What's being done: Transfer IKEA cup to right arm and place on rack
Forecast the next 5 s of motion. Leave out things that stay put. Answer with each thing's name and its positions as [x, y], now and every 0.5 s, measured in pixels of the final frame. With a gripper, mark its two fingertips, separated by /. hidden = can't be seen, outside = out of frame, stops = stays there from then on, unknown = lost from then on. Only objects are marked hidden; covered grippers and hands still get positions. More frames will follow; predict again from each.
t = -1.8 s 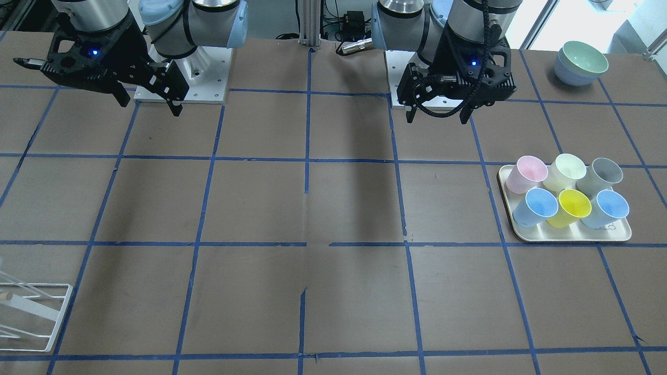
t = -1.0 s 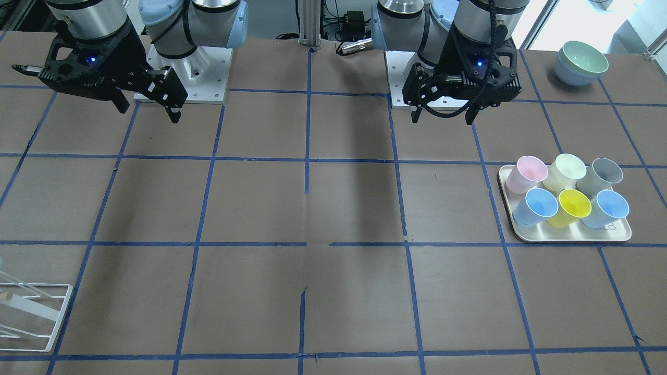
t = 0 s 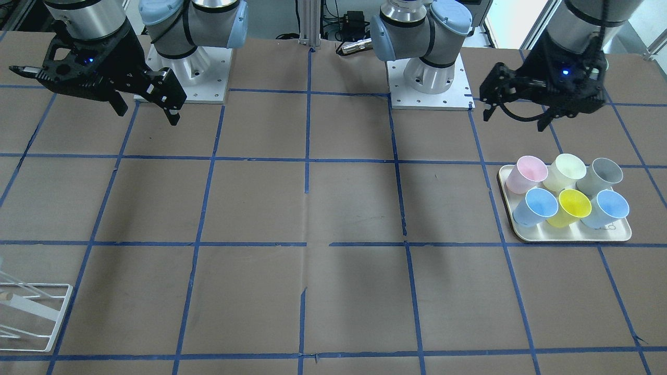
robot's left gripper: [568, 134]/[520, 121] [602, 158]/[562, 137] [604, 173]/[572, 147] [603, 183]/[574, 158] [597, 185]/[573, 161] [592, 187]/[569, 164] [588, 189]/[567, 166] [584, 190]/[565, 170] [582, 192]/[564, 172] [579, 190]/[564, 174] [572, 183]/[570, 181]
robot's right gripper: [177, 123]/[129, 114] [178, 124]/[131, 116] [176, 123]/[128, 114] [175, 122]/[127, 114] [175, 121]/[128, 112] [176, 120]/[129, 112] [178, 112]/[131, 103] stops

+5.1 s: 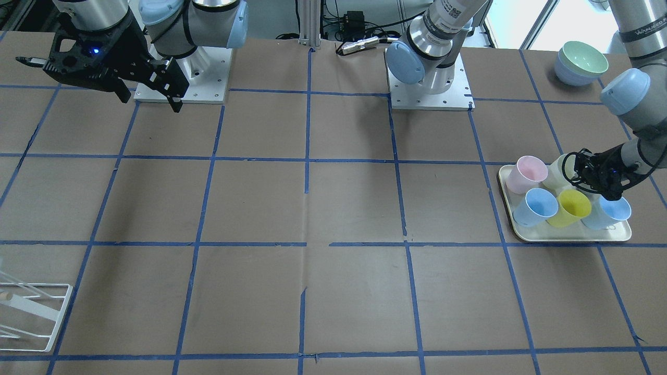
white plastic cup: [564, 171] [568, 167] [550, 152] [529, 135] [509, 119] [461, 100] [409, 81] [360, 63] [337, 55] [318, 49] [317, 49]
robot's left gripper: [573, 183]/[571, 181] [578, 177]/[577, 177] [600, 169]/[599, 168] [589, 152]/[588, 151] [527, 130]/[527, 130] [466, 110]/[466, 109] [399, 92]/[399, 91] [362, 78]/[362, 76] [329, 67]/[329, 66] [323, 67]/[323, 65] [322, 66]/[322, 65]
robot's right gripper: [180, 108]/[133, 99] [179, 109]/[132, 100] [204, 105]/[160, 102] [259, 80]/[223, 95] [284, 48]/[257, 80] [277, 41]/[264, 81] [282, 40]/[276, 82] [284, 35]/[283, 76] [291, 32]/[292, 72] [291, 23]/[294, 64] [302, 22]/[305, 62]

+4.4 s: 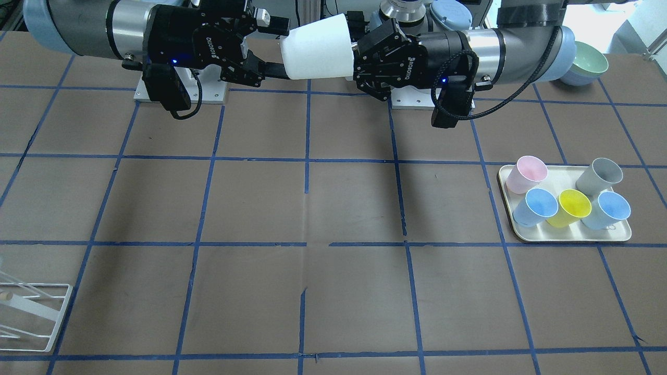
white plastic cup: [318, 49] [317, 49] [316, 49] [316, 49] [308, 50] [267, 70] [221, 93] [157, 125] [97, 157] [49, 189] [15, 216]
robot's left gripper: [323, 67]/[323, 65] [322, 66]/[322, 65] [321, 66]/[321, 65] [321, 68]/[321, 63] [330, 77]/[329, 38] [342, 74]/[334, 32] [389, 107]/[360, 84] [428, 128]/[384, 122] [447, 138]/[400, 137] [452, 138]/[404, 137] [469, 139]/[420, 141]
robot's right gripper: [291, 26]/[294, 66] [298, 22]/[302, 62] [311, 24]/[313, 59] [315, 28]/[316, 56] [301, 30]/[304, 59] [264, 45]/[272, 73] [209, 84]/[217, 106] [173, 129]/[162, 139] [110, 136]/[78, 145] [59, 170]/[20, 176] [21, 201]/outside

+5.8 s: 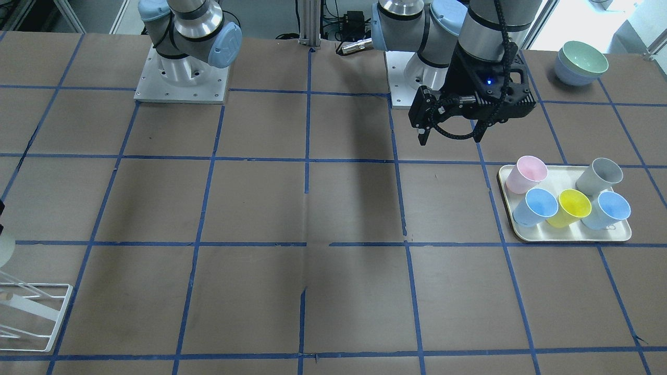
white plastic cup: [0, 247] [2, 253] [3, 260] [5, 265] [9, 266] [14, 267] stops
robot's right gripper: outside [2, 242]/outside [9, 245]/outside [16, 249]/outside [20, 251]/outside [27, 254]/outside [33, 252]/outside [30, 235]/outside [49, 163]/outside [111, 109]/[59, 111] [186, 96]/[135, 95]

